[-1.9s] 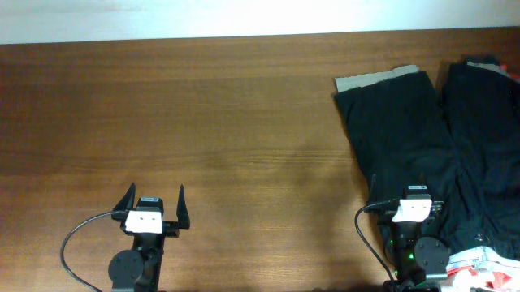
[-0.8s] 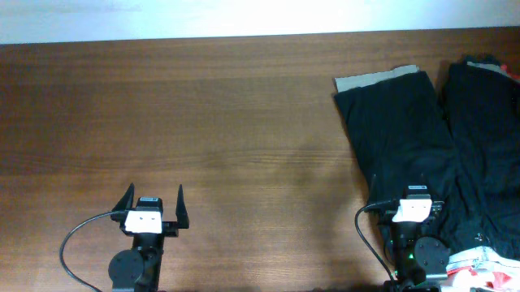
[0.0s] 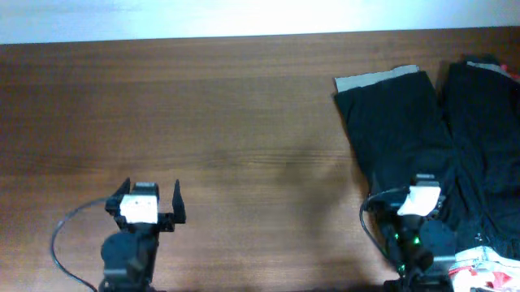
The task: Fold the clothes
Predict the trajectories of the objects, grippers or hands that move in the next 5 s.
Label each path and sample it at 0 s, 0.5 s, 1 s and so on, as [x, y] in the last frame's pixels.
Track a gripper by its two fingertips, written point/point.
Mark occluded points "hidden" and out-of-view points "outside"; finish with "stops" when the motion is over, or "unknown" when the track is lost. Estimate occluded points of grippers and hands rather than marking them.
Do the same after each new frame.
black shorts: [443, 158] [443, 158] [443, 158] [443, 158] [443, 158] [414, 153] [378, 147] [341, 141] [341, 141] [297, 143] [229, 140]
robot's left gripper: [132, 180]/[177, 181] [152, 154]/[192, 158] [153, 154]/[193, 159] [153, 154]/[193, 159] [153, 154]/[193, 159] [153, 152]/[193, 157] [152, 144]/[193, 149] [223, 164]/[252, 163] [286, 204]/[302, 197] [205, 165]/[205, 165] [138, 165]/[169, 146]
robot's right gripper: [374, 175]/[418, 176] [356, 131]/[396, 128] [343, 138]/[363, 134] [353, 135]/[357, 135] [350, 129]/[356, 127] [369, 81]/[369, 81] [231, 76]/[260, 59] [341, 123]/[380, 125] [353, 126]/[391, 131] [366, 124]/[405, 132] [338, 122]/[374, 126]

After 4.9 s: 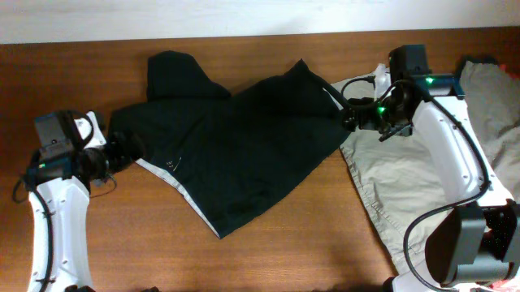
black shorts: [230, 140] [227, 140] [199, 161] [193, 166] [205, 157] [215, 151] [217, 150] [241, 139] [247, 136] [235, 145] [224, 155]
robot's left gripper: [120, 162]/[149, 140] [206, 198]/[225, 193] [150, 214]/[150, 214] [99, 181]/[112, 172] [116, 173]/[130, 165] [115, 170]/[129, 162] [115, 170]/[129, 162] [115, 170]/[129, 162] [128, 169]/[151, 156] [162, 193]/[162, 193] [133, 213]/[133, 213]
robot's right gripper: [343, 123]/[380, 127] [332, 123]/[340, 124] [317, 191]/[324, 191] [250, 89]/[280, 79] [202, 111]/[215, 104] [223, 90]/[252, 74] [247, 91]/[271, 85] [287, 84]/[293, 82] [329, 118]/[365, 124] [315, 102]/[347, 108] [273, 90]/[291, 93]

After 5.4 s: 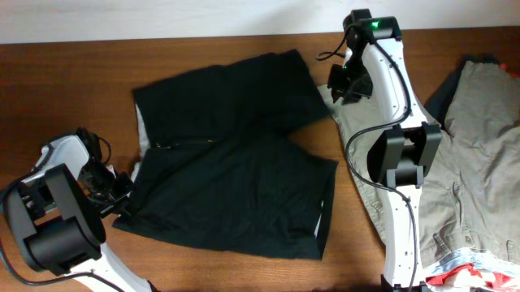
black shorts: [231, 159] [231, 159] [231, 160] [235, 156] [241, 149] [242, 150] [242, 151] [241, 149] [240, 123] stops
robot's left gripper: [133, 213]/[133, 213] [107, 168]/[122, 158] [127, 152]/[145, 146] [153, 174]/[169, 170] [152, 194]/[188, 183] [157, 239]/[180, 211] [169, 237]/[169, 237] [162, 232]/[162, 232] [147, 159]/[147, 159] [128, 116]/[142, 101] [143, 156]/[170, 138]
robot's right gripper: [335, 101]/[344, 104] [358, 73]/[397, 86] [323, 178]/[356, 182] [331, 173]/[331, 173] [345, 152]/[382, 161] [330, 193]/[361, 215] [320, 206]/[352, 225] [347, 197]/[347, 197] [349, 99]/[350, 99] [304, 58]/[322, 59] [300, 126]/[322, 125]

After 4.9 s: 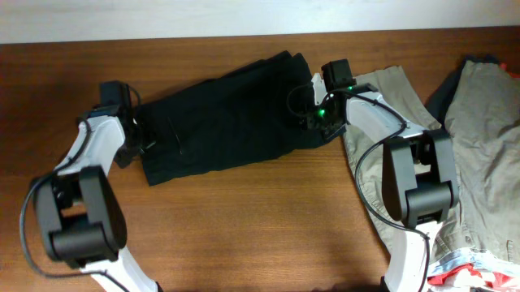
black shorts: [238, 122] [247, 128] [232, 140] [233, 149] [236, 148] [165, 137] [75, 158] [68, 165] stops
robot's left gripper: [132, 155]/[160, 133] [166, 160]/[166, 160] [155, 119]/[155, 119] [203, 124]/[204, 124] [183, 93]/[221, 90] [201, 115]/[201, 115] [15, 182]/[15, 182] [3, 193]/[11, 177] [142, 137]/[167, 135] [94, 213]/[130, 199] [76, 233]/[121, 204]
robot's right gripper: [299, 122]/[319, 121] [315, 87]/[336, 86] [198, 186]/[210, 179] [304, 142]/[325, 141] [353, 118]/[373, 120] [351, 119]/[371, 121] [350, 118]/[370, 120] [349, 117]/[371, 119] [346, 127]/[377, 130] [372, 159]/[418, 159] [406, 191]/[461, 196]

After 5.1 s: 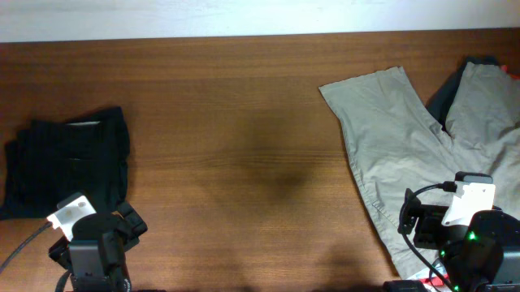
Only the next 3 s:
robot's left gripper: [76, 233]/[121, 204] [76, 234]/[120, 204] [76, 234]/[120, 204] [80, 229]/[123, 200] [129, 182]/[174, 181] [133, 185]/[177, 185] [133, 185]/[177, 185]
robot's right gripper: [407, 191]/[462, 196] [384, 174]/[433, 173] [368, 177]/[412, 175] stops

